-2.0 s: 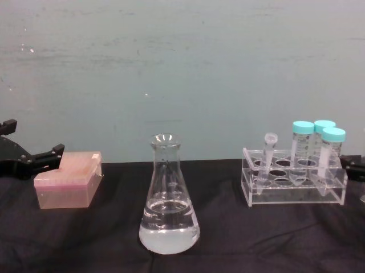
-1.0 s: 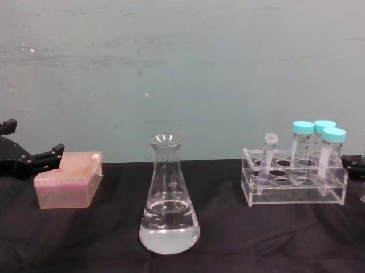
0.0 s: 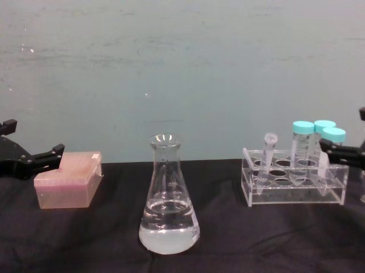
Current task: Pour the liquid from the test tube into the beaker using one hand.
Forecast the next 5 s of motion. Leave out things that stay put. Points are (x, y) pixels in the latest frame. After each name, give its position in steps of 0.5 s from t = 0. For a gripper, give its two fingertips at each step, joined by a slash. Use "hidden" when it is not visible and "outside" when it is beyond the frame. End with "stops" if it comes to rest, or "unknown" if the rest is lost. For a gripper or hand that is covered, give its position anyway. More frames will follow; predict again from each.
right gripper: (323, 144)/(363, 114) (301, 142)/(339, 112) (278, 140)/(315, 109) (258, 139)/(294, 108) (247, 141)/(282, 116) (242, 136)/(277, 113) (237, 138)/(273, 118) (238, 135)/(274, 116) (245, 137)/(281, 119) (250, 142)/(286, 126) (251, 147)/(286, 130)

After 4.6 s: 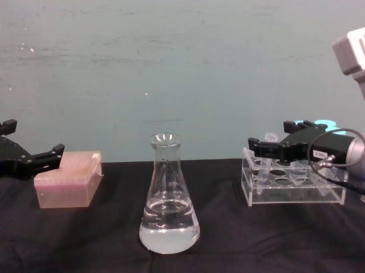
right gripper: (252, 143)/(287, 127) (251, 148)/(286, 131) (250, 152)/(285, 134) (248, 154)/(283, 137) (246, 155)/(281, 138) (244, 156)/(279, 139) (242, 155)/(277, 138) (242, 155)/(277, 138) (242, 155)/(277, 138) (249, 151)/(274, 140) (254, 149)/(269, 143)

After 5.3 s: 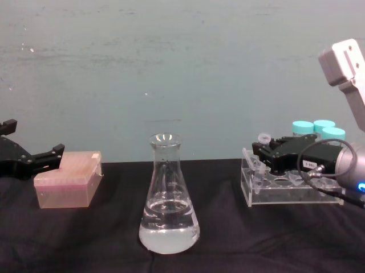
small clear test tube: (261, 163) (261, 163) (261, 159) (267, 145) (271, 132) (272, 121) (272, 109) (269, 98) (261, 90) (253, 87) (238, 88)
right gripper: (255, 148)/(268, 143) (255, 148)/(268, 143) (256, 145)/(269, 140) (263, 131)/(277, 126) (267, 118)/(281, 112) (267, 106)/(282, 101) (267, 95)/(283, 89) (263, 84)/(278, 78) (253, 77)/(269, 70) (242, 77)/(258, 67) (225, 80)/(242, 69)

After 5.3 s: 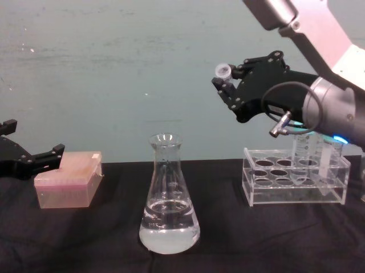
small clear test tube: (230, 89) (219, 90) (208, 92) (197, 94) (196, 93) (197, 96) (195, 98) (191, 100) (183, 101) stops
right gripper: (216, 82)/(232, 71) (204, 85)/(219, 73) (192, 88)/(206, 75) (180, 91)/(193, 78) (178, 92)/(191, 78) (178, 96)/(190, 81) (175, 98)/(186, 84) (170, 101)/(182, 86) (163, 103)/(173, 88) stops

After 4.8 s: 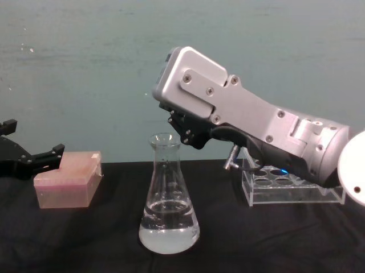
small clear test tube: (184, 100) (184, 99) (185, 98) (186, 98) (184, 98) (182, 98) (182, 98) (184, 97) (184, 94) (185, 92) (187, 90)

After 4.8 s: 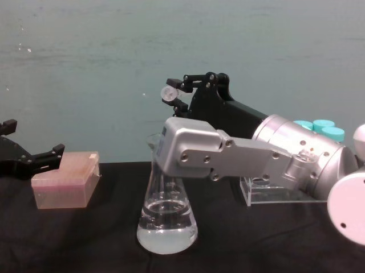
small clear test tube: (186, 91) (189, 89) (192, 88) (192, 86) (191, 85) (188, 86) (185, 86) (184, 85) (182, 84) stops
right gripper: (165, 101)/(170, 82) (169, 99)/(174, 81) (172, 97)/(177, 78) (172, 97)/(177, 78) (171, 98)/(176, 78) (168, 100)/(173, 80) (166, 100)/(171, 81) (165, 100)/(170, 80) stops

